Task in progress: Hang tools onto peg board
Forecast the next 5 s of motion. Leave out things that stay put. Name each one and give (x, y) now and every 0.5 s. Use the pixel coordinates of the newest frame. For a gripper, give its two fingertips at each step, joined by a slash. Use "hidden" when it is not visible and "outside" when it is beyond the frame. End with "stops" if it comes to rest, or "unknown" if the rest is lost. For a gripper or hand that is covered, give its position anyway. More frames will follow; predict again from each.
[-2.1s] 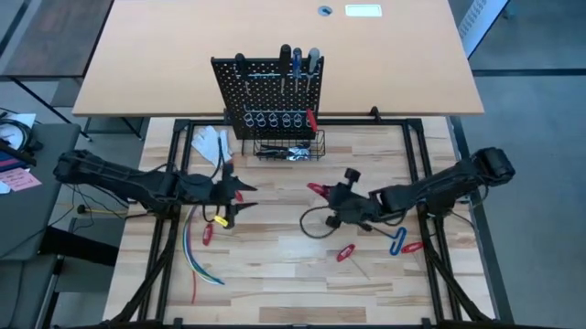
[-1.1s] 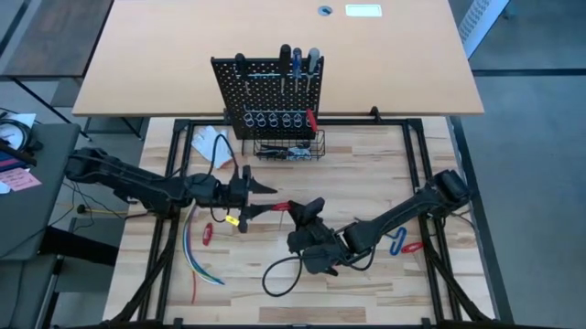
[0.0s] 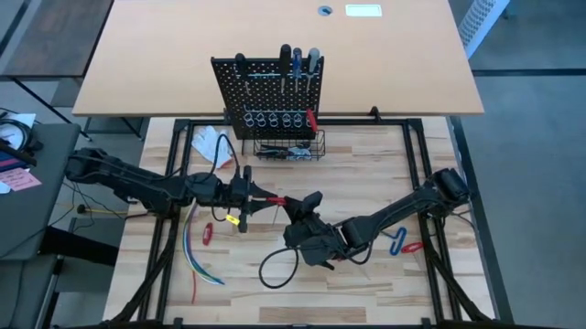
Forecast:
red T-handle hex key: (277, 204) (277, 205) (274, 207) (263, 219) (257, 231) (259, 226) (263, 221) (274, 185) (290, 127) (294, 110) (294, 114)
robot's left gripper: (277, 198)/(277, 202) (277, 199)/(277, 202) (273, 198)/(273, 201) (259, 220)/(259, 223) (253, 226)/(253, 229) (254, 221)/(254, 225) (261, 217)/(261, 221) (251, 187)/(255, 199) (243, 185)/(247, 198) stops
robot's right gripper: (285, 202)/(286, 198) (284, 201)/(286, 196) (290, 197)/(295, 182) (279, 217)/(281, 202) (271, 238)/(272, 220) (269, 232)/(270, 220) (269, 225)/(269, 215) (279, 192)/(280, 188) (296, 117)/(298, 114) (298, 109)/(300, 106) (295, 113)/(297, 111)

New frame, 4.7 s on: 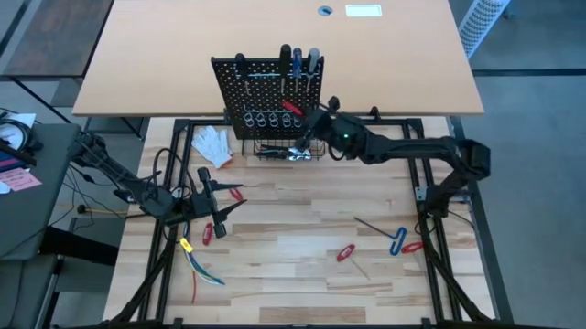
red T-handle hex key: (293, 110) (295, 117) stops
red T-handle hex key: (350, 257) (350, 257) (350, 257) (350, 257) (350, 257) (329, 238) (309, 220) (291, 205) (286, 209) stops
robot's left gripper: (243, 185)/(247, 199) (243, 185)/(247, 199) (243, 185)/(247, 199) (242, 186)/(246, 199) (237, 182)/(242, 194) (237, 182)/(242, 194) (237, 182)/(243, 194) (251, 199)/(253, 212) (252, 194)/(254, 206) (258, 198)/(258, 210) (275, 207)/(274, 218)
robot's right gripper: (294, 112)/(296, 110) (295, 117)/(300, 112) (302, 133)/(309, 123) (299, 127)/(303, 122) (328, 224)/(327, 218) (346, 262)/(339, 248) (335, 239)/(333, 236) (291, 209)/(291, 209) (295, 203)/(296, 193) (289, 204)/(289, 204) (284, 213)/(284, 213)

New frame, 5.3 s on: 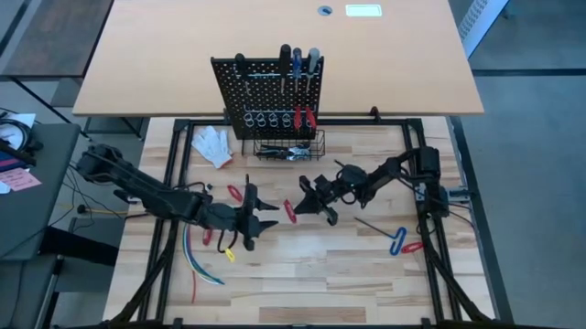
red T-handle hex key: (291, 212) (295, 233) (293, 233) (293, 234) (292, 233) (287, 220) (262, 172) (238, 125) (239, 108) (243, 109) (245, 113)
robot's left gripper: (280, 208)/(279, 220) (289, 222)/(287, 235) (291, 220)/(289, 233) (294, 229)/(290, 242) (296, 231)/(294, 241) (288, 215)/(289, 218) (260, 163)/(262, 165) (229, 115)/(232, 117) (241, 105)/(244, 106) (243, 103)/(245, 105) (247, 108)/(250, 110)
robot's right gripper: (293, 212)/(293, 212) (296, 232)/(296, 232) (294, 233)/(294, 233) (294, 232)/(294, 232) (293, 231)/(293, 231) (293, 212)/(290, 209) (303, 190)/(300, 187) (314, 218)/(312, 215) stops

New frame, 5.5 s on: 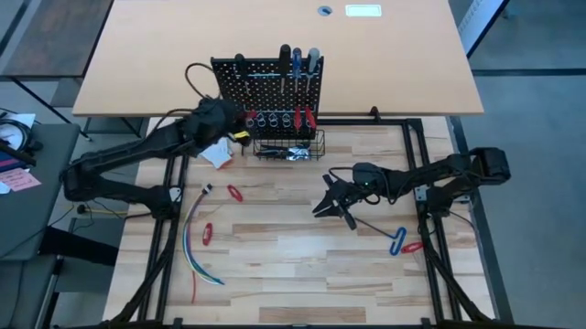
red T-handle hex key: (413, 250) (413, 250) (413, 250) (412, 252) (407, 260) hidden (292, 207) (289, 203) stops
robot's left gripper: (235, 108)/(244, 114) (238, 148)/(245, 157) (248, 151)/(254, 160) (248, 150)/(254, 160) (248, 150)/(254, 160) (248, 151)/(254, 161) (237, 154)/(243, 164) (235, 155)/(241, 164) (235, 155)/(242, 164) (252, 162)/(257, 172) (280, 176)/(283, 187)
robot's right gripper: (314, 216)/(313, 212) (355, 250)/(353, 246) (400, 261)/(401, 254) (412, 252)/(411, 240) (398, 262)/(397, 257) (327, 247)/(326, 241) (294, 213)/(293, 200) (290, 207)/(290, 195) (294, 209)/(294, 204) (292, 189)/(293, 185) (293, 198)/(295, 195)

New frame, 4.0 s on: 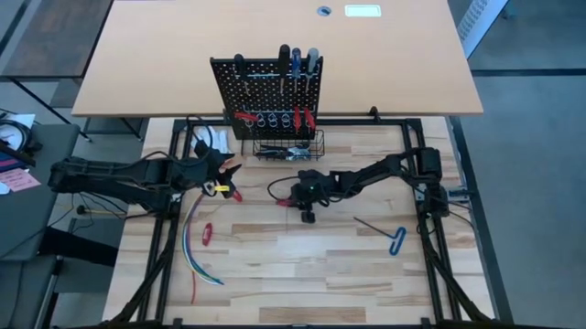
red T-handle hex key: (287, 206) (287, 204) (287, 202) (287, 200) (287, 200) (287, 198) (287, 197) (274, 170) (254, 130) (249, 113) (253, 112)
robot's left gripper: (235, 155)/(242, 164) (252, 162)/(257, 172) (280, 176)/(283, 187) (285, 187)/(286, 198) (284, 186)/(285, 199) (285, 191)/(285, 198) (285, 192)/(285, 194) (267, 166)/(268, 168) (242, 126)/(244, 128) (247, 109)/(249, 111) (247, 109)/(248, 110)
robot's right gripper: (294, 209)/(294, 204) (292, 189)/(293, 185) (293, 198)/(295, 195) (294, 196)/(295, 193) (294, 197)/(295, 193) (294, 197)/(295, 193) (294, 196)/(296, 191) (297, 193)/(301, 180) (298, 215)/(298, 204) stops

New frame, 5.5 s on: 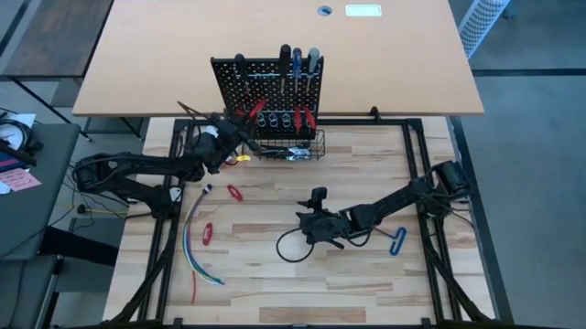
red T-handle hex key: (233, 195) (233, 195) (234, 195) (235, 195) (238, 196) (252, 196) (269, 189) (273, 185) (282, 189) (285, 184) (287, 154)
robot's left gripper: (254, 113)/(256, 114) (249, 117)/(256, 124) (231, 147)/(237, 157) (223, 188)/(227, 197) (225, 196)/(227, 201) (247, 200)/(247, 200) (262, 187)/(262, 187) (268, 186)/(268, 186) (276, 190)/(276, 190) (260, 182)/(262, 188) (228, 156)/(234, 165)
robot's right gripper: (297, 212)/(298, 202) (297, 212)/(298, 202) (282, 225)/(283, 214) (271, 231)/(271, 220) (270, 231)/(269, 220) (269, 228)/(269, 217) (286, 206)/(289, 195) (276, 201)/(279, 190) (278, 195)/(282, 188) (286, 188)/(287, 185) (289, 141)/(291, 138)

